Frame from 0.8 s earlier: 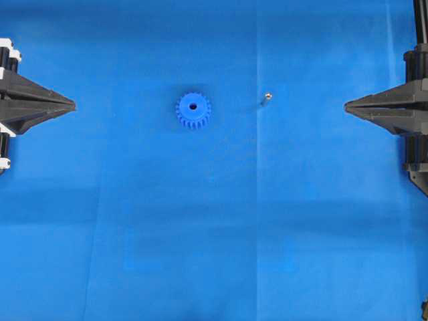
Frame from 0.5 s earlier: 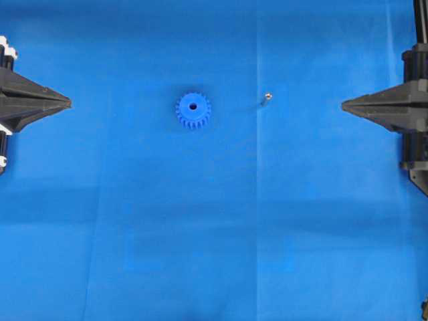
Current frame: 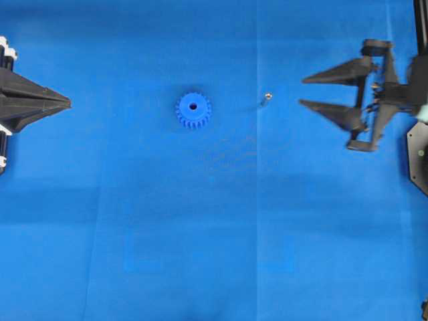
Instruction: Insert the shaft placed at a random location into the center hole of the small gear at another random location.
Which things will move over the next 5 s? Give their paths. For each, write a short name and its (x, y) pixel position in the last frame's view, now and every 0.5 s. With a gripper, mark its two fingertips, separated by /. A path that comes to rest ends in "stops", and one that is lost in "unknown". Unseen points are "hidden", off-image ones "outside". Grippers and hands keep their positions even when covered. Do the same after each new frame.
small metal shaft: (267, 98) (267, 98) (267, 98) (258, 90) (249, 81) (219, 85) (196, 92) (190, 96) (188, 91) (188, 88) (189, 96)
robot's right gripper: (301, 102)/(305, 77) (264, 103)/(275, 71) (260, 104)/(267, 83) (264, 94)/(265, 91) (248, 81)/(249, 77) (208, 85)/(209, 81) (186, 91)/(187, 87) (183, 95)/(184, 91) (181, 91)/(183, 88) (181, 86)/(182, 82) (180, 94)/(181, 91)

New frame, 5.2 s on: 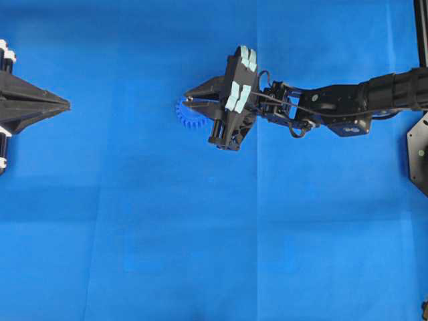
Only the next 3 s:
robot's right gripper: (183, 98)/(184, 95) (184, 100)/(186, 97) (186, 103)/(187, 100) (184, 109)/(189, 95) (180, 114)/(192, 82) (181, 105)/(192, 69) (188, 110)/(199, 75)

